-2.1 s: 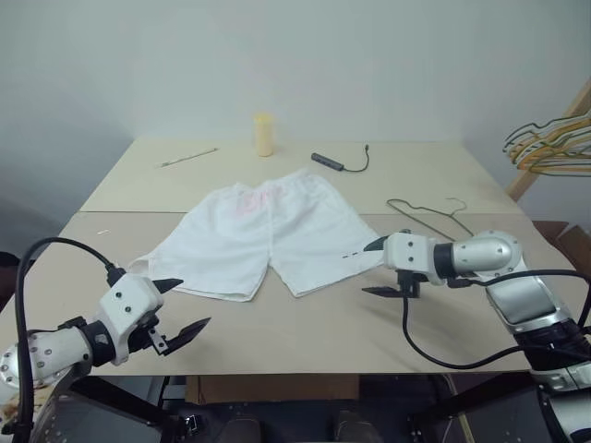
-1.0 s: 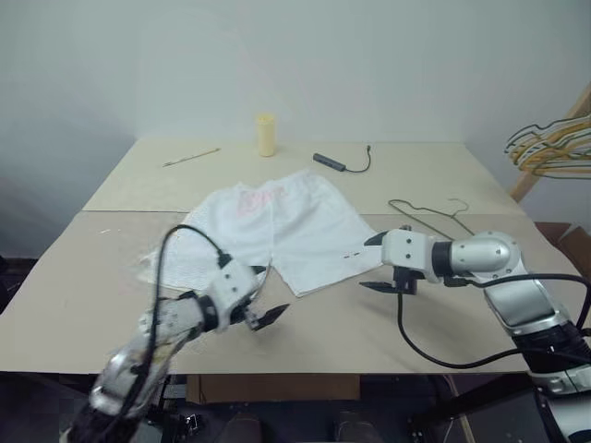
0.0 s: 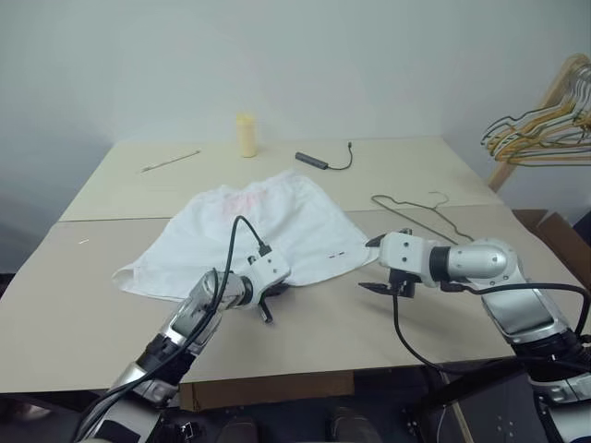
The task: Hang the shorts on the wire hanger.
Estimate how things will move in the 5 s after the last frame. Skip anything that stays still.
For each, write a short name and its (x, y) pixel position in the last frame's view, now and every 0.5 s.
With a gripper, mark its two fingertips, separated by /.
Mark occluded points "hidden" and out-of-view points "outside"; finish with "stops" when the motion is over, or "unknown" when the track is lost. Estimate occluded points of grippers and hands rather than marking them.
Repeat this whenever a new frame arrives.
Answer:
white shorts: (251, 237) (225, 256) (197, 276) (187, 283) (189, 283) (186, 283) (183, 284) (176, 285) (170, 287) (167, 287) (188, 273)
green wire hanger: (429, 217) (432, 217) (437, 218) (433, 217) (435, 218) (432, 217) (430, 217) (424, 215) (418, 213) (415, 212) (409, 210)
left gripper: (289, 281)/(291, 285) (225, 291)/(228, 298) (155, 296)/(160, 307) (100, 306)/(108, 351) (182, 342)/(184, 394) (229, 367)/(225, 402) (222, 372)/(221, 386) (204, 368)/(205, 375) (198, 366)/(199, 373) (196, 366)/(198, 373) (207, 329)/(208, 335)
right gripper: (365, 245)/(357, 283) (363, 243)/(355, 281) (360, 240)/(352, 278) (343, 240)/(338, 277) (341, 240)/(335, 277) (341, 239)/(334, 277) (341, 237)/(333, 274) (314, 237)/(314, 272) (277, 242)/(287, 272) (265, 251)/(274, 265) (291, 250)/(294, 254)

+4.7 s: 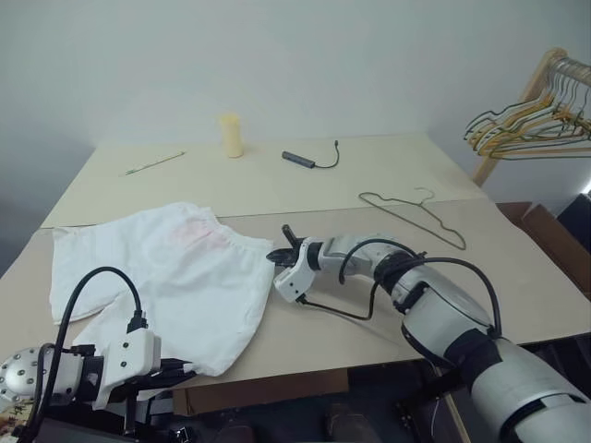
white shorts: (166, 287) (202, 263) (238, 240) (249, 252) (251, 269) (249, 281) (248, 290) (237, 292) (226, 291) (227, 281) (228, 274)
green wire hanger: (415, 212) (406, 209) (397, 206) (396, 206) (416, 212) (419, 214) (416, 213) (403, 208) (392, 197) (403, 181) (414, 166)
left gripper: (195, 366)/(197, 373) (215, 305)/(216, 310) (235, 243)/(235, 247) (201, 278)/(201, 283) (175, 346)/(175, 352) (158, 363)/(155, 378) (154, 312)/(150, 364) (188, 257)/(193, 302) (221, 219)/(231, 259) (224, 225)/(238, 265) (225, 231)/(242, 270)
right gripper: (266, 256)/(271, 260) (307, 245)/(310, 251) (349, 235)/(349, 241) (342, 279)/(342, 283) (340, 302)/(341, 306) (346, 313)/(349, 320) (365, 263)/(363, 302) (416, 210)/(402, 245) (455, 173)/(434, 206) (453, 171)/(428, 199) (452, 167)/(423, 190)

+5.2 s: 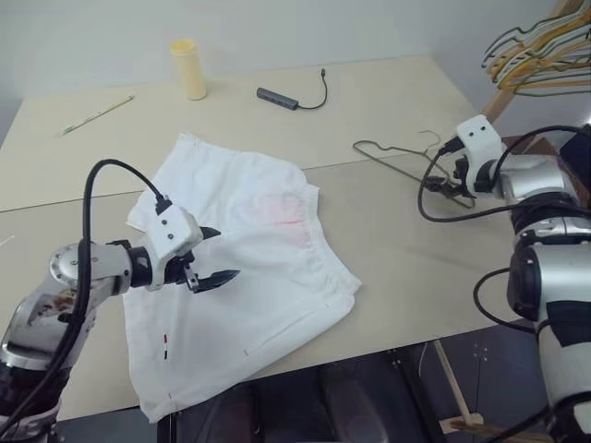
white shorts: (229, 273) (233, 269) (242, 264) (245, 263) (247, 262) (241, 257) (235, 250) stops
green wire hanger: (417, 165) (426, 161) (439, 163) (442, 164) (443, 164) (444, 153) (445, 138) (448, 137) (449, 136) (445, 137) (441, 138)
left gripper: (222, 233)/(241, 271) (221, 246)/(242, 284) (212, 255)/(235, 293) (207, 258)/(231, 296) (204, 264)/(228, 302) (209, 272)/(232, 311) (212, 281)/(235, 320) (220, 282)/(243, 323) (225, 283)/(248, 325) (228, 286)/(250, 329) (232, 290)/(252, 333)
right gripper: (452, 162)/(422, 183) (447, 174)/(415, 186) (443, 175)/(411, 186) (439, 174)/(408, 187) (434, 172)/(404, 188) (460, 161)/(438, 186) (494, 149)/(480, 179) (487, 142)/(458, 164) (480, 144)/(442, 159) (467, 151)/(429, 164) (454, 158)/(416, 169)

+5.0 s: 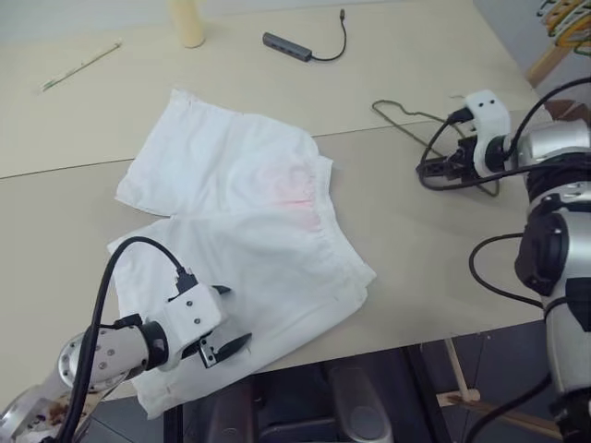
white shorts: (233, 249) (236, 249) (237, 249) (238, 250) (235, 266) (223, 287) (225, 291) (224, 294) stops
green wire hanger: (441, 138) (436, 147) (432, 150) (439, 151) (437, 110) (362, 107) (328, 121) (306, 138) (284, 154) (285, 152) (250, 130)
left gripper: (232, 290)/(252, 333) (235, 288)/(256, 331) (235, 288)/(255, 331) (235, 285)/(255, 330) (223, 259)/(244, 296) (213, 233)/(238, 268) (223, 199)/(245, 223) (235, 173)/(249, 186) (247, 148)/(253, 150) (248, 145)/(253, 147) (203, 119)/(209, 122)
right gripper: (454, 158)/(416, 169) (440, 164)/(409, 180) (427, 170)/(422, 174) (431, 170)/(428, 174) (432, 129)/(429, 133) (365, 146)/(363, 150) (332, 164)/(329, 167) (314, 182)/(311, 185) (295, 200)/(292, 203) (296, 198)/(293, 201) (313, 199)/(296, 224)

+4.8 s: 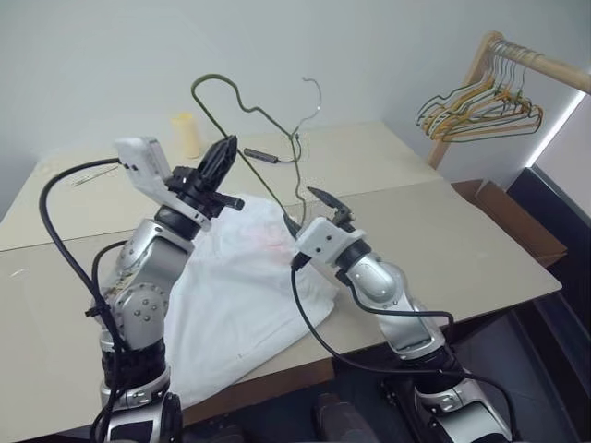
green wire hanger: (266, 144) (227, 110) (220, 104) (227, 111) (229, 113) (252, 94) (308, 125) (360, 246) (363, 253) (360, 257) (354, 258)
left gripper: (231, 136)/(236, 138) (162, 95)/(168, 98) (143, 85)/(148, 88) (149, 91)/(155, 95) (154, 96)/(159, 100) (180, 133)/(189, 139) (191, 210)/(215, 234) (220, 248)/(239, 285) (218, 246)/(237, 283) stops
right gripper: (307, 187)/(284, 215) (322, 217)/(314, 237) (310, 228)/(307, 246) (291, 227)/(287, 247) (284, 229)/(281, 240) (287, 216)/(286, 220) (331, 231)/(331, 235) (388, 310)/(387, 314) (387, 308)/(386, 312) (383, 308)/(382, 312) (381, 310)/(380, 314)

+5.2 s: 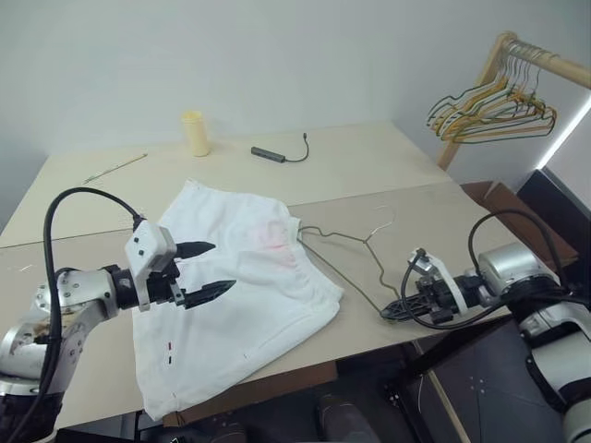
white shorts: (226, 291) (229, 290) (234, 289) (246, 284) (247, 273) (240, 270) (230, 277) (225, 281) (220, 283) (215, 285) (210, 289)
green wire hanger: (351, 258) (338, 246) (326, 240) (324, 232) (320, 197) (298, 185) (277, 190) (265, 191) (254, 190) (244, 189) (240, 197)
left gripper: (216, 246)/(236, 281) (218, 249)/(238, 284) (217, 253)/(239, 287) (216, 253)/(239, 287) (219, 209)/(242, 248) (220, 163)/(236, 204) (226, 165)/(232, 200) (219, 170)/(225, 196) (208, 177)/(213, 195) (197, 183)/(202, 194) (193, 195)/(198, 203)
right gripper: (381, 311)/(380, 315) (369, 295)/(368, 299) (361, 290)/(360, 293) (357, 281)/(356, 285) (350, 252)/(350, 256) (341, 240)/(340, 243) (331, 240)/(330, 244) (328, 242)/(325, 248) (333, 241)/(324, 254) (338, 241)/(323, 261) (318, 249)/(300, 262)

